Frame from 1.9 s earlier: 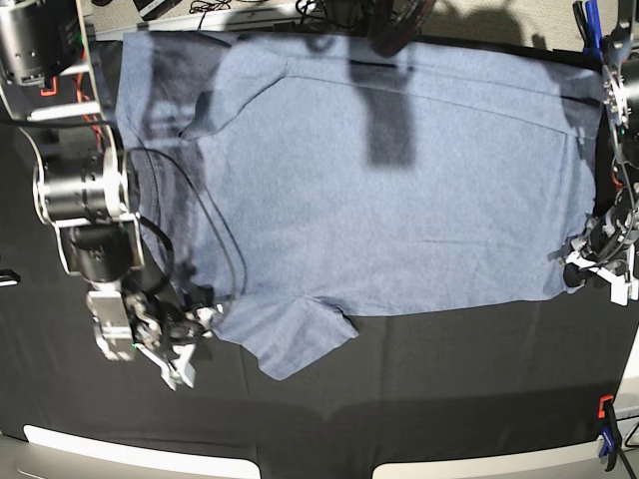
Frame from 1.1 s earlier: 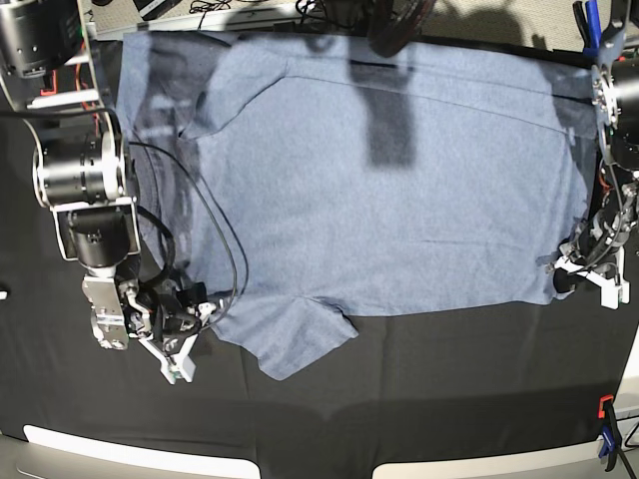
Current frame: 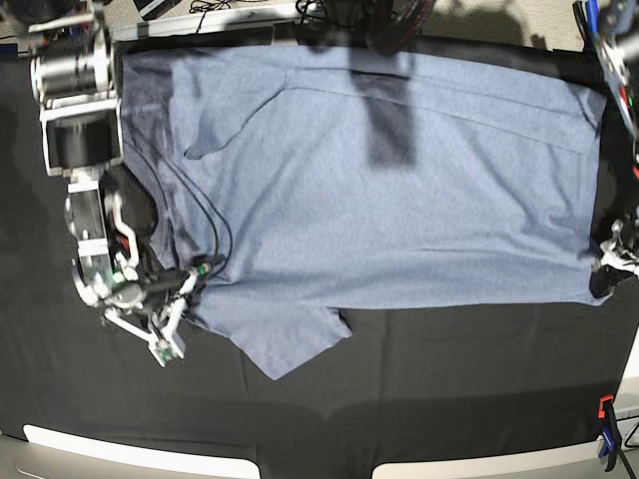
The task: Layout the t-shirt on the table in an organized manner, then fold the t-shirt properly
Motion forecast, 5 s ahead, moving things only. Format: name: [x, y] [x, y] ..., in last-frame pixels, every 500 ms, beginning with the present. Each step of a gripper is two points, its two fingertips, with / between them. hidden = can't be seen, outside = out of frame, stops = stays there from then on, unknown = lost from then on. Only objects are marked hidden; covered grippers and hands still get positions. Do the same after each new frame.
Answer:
blue t-shirt: [355, 188] [355, 173] [353, 151] [349, 141] [349, 140] [349, 140] [349, 140] [349, 141] [352, 138] stops
robot's left gripper: [596, 296]/[596, 296] [604, 280]/[603, 280] [610, 229]/[609, 229] [602, 193]/[601, 193] [629, 200]/[611, 201] [608, 205]/[589, 206] stops
robot's right gripper: [181, 317]/[180, 317] [164, 288]/[163, 289] [154, 230]/[152, 231] [154, 175]/[152, 176] [185, 232]/[155, 242] [248, 261]/[221, 268] [250, 250]/[227, 258] [261, 263]/[261, 264] [282, 206]/[281, 207] [291, 123]/[290, 124] [341, 97]/[315, 126]

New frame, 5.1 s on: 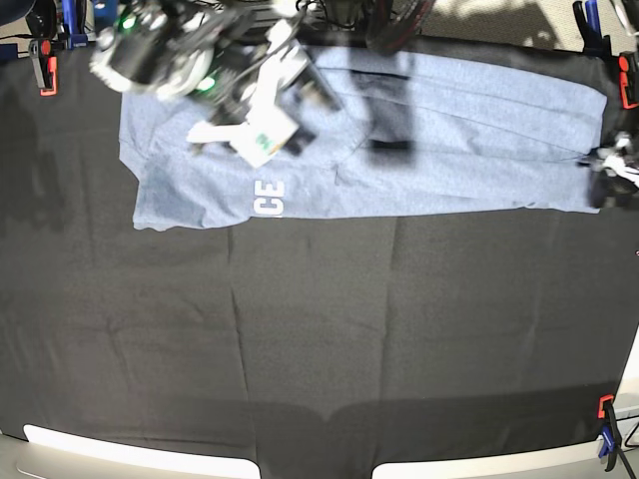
blue t-shirt: [353, 136] [355, 136] [355, 136] [355, 136] [376, 139] stops
robot's left gripper: [616, 204]/[596, 205] [603, 164]/[586, 166] [597, 157]/[585, 163] [568, 154]/[565, 156] [605, 168]/[604, 169] [616, 167]/[616, 167] [619, 176]/[611, 180] [621, 169]/[612, 173] [587, 170]/[579, 174] [594, 181]/[593, 181] [594, 184]/[593, 184]
robot's right gripper: [330, 110]/[303, 138] [288, 143]/[259, 168] [288, 143]/[259, 168] [288, 144]/[259, 168] [272, 154]/[242, 177] [230, 170]/[199, 189] [236, 168]/[205, 187] [236, 166]/[205, 185] [240, 165]/[209, 185] [240, 164]/[209, 184] [212, 167]/[181, 187]

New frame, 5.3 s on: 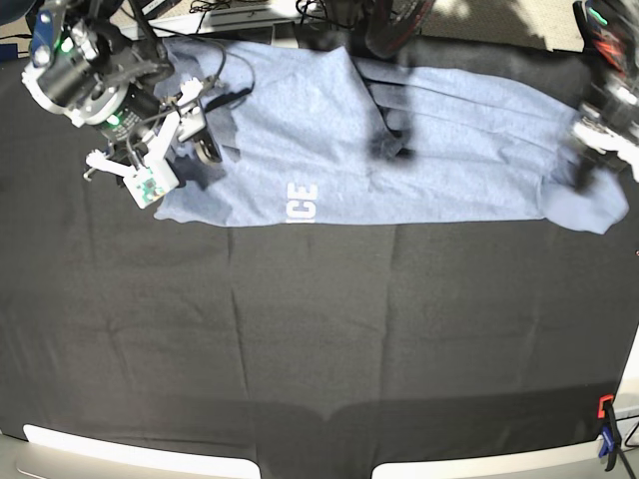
blue t-shirt: [375, 140] [345, 139] [315, 139] [309, 138] stops
robot's left gripper: [575, 190]/[575, 190] [424, 176]/[423, 176] [359, 167]/[358, 167] [298, 169]/[276, 154] [404, 190]/[380, 176] [401, 143]/[379, 130] [352, 127]/[351, 127] [297, 85]/[296, 83] [342, 157]/[321, 137] [503, 191]/[480, 181] [502, 182]/[479, 172]
robot's right gripper: [214, 167]/[184, 186] [208, 161]/[178, 179] [201, 162]/[172, 180] [201, 161]/[172, 180] [201, 161]/[172, 180] [202, 162]/[173, 180] [201, 161]/[173, 180] [201, 161]/[173, 180] [183, 169]/[153, 185] [131, 137]/[110, 140] [201, 121]/[184, 125]

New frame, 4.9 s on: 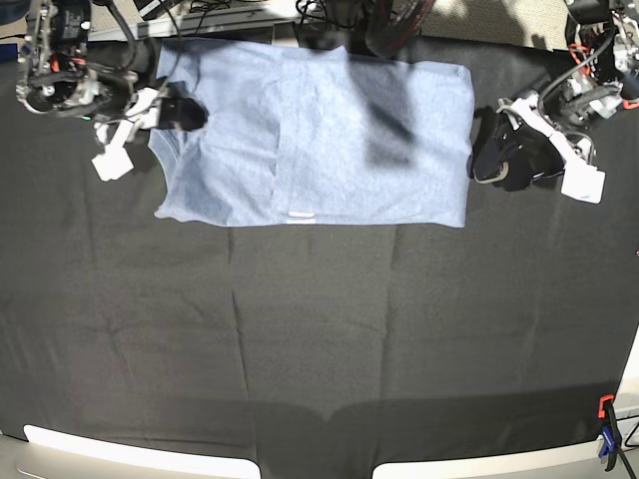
blue t-shirt: [310, 137] [311, 138] [308, 143] [334, 149] [345, 148] [356, 147] [356, 147] [356, 147] [353, 147] [358, 149] [363, 153]
robot's left gripper: [502, 182]/[479, 172] [502, 182]/[479, 172] [502, 182]/[479, 172] [502, 178]/[479, 168] [537, 173]/[514, 166] [571, 176]/[549, 172] [530, 169]/[511, 161] [417, 146]/[399, 130] [374, 148]/[353, 128] [435, 219]/[434, 218] [476, 223]/[446, 212]
robot's right gripper: [197, 121]/[179, 126] [230, 131]/[215, 133] [176, 156]/[175, 156] [341, 167]/[340, 168] [454, 106]/[434, 129] [454, 129]/[435, 155] [231, 200]/[202, 218] [173, 184]/[145, 197] [178, 176]/[150, 189] [179, 175]/[151, 188] [185, 176]/[157, 189]

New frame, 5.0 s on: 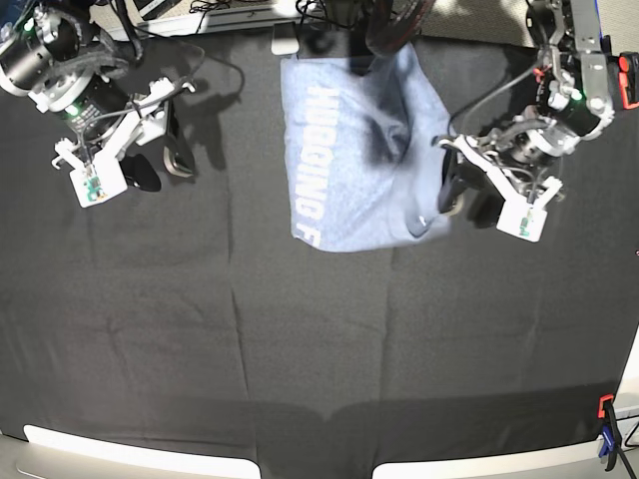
blue t-shirt: [363, 153] [363, 153] [364, 152] [385, 145] [395, 141] [387, 142] [387, 142] [392, 147] stops
robot's left gripper: [476, 223]/[446, 212] [482, 156]/[456, 146] [438, 97]/[422, 92] [459, 109]/[459, 109] [502, 95]/[492, 94] [485, 118]/[485, 118] [410, 62]/[410, 62] [429, 94]/[429, 94] [493, 169]/[493, 169] [503, 159]/[503, 159] [442, 106]/[442, 106]
robot's right gripper: [185, 176]/[157, 189] [185, 176]/[157, 189] [185, 176]/[157, 189] [185, 176]/[157, 189] [185, 177]/[157, 190] [233, 204]/[233, 204] [280, 236]/[280, 237] [336, 207]/[335, 207] [316, 148]/[316, 148] [273, 169]/[273, 169] [278, 150]/[278, 151]

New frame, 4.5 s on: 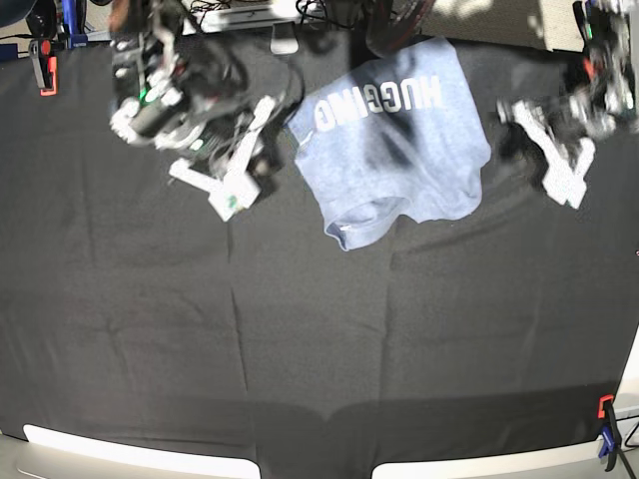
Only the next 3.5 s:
blue t-shirt: [390, 143] [390, 148] [389, 153] stops
robot's left gripper: [503, 159]/[503, 159] [442, 106]/[442, 106] [451, 154]/[451, 154] [515, 130]/[515, 130] [530, 26]/[530, 26] outside outside outside
robot's right gripper: [273, 169]/[273, 169] [278, 150]/[278, 151] [325, 97]/[325, 97] [277, 106]/[276, 106] [236, 17]/[236, 18] outside outside outside

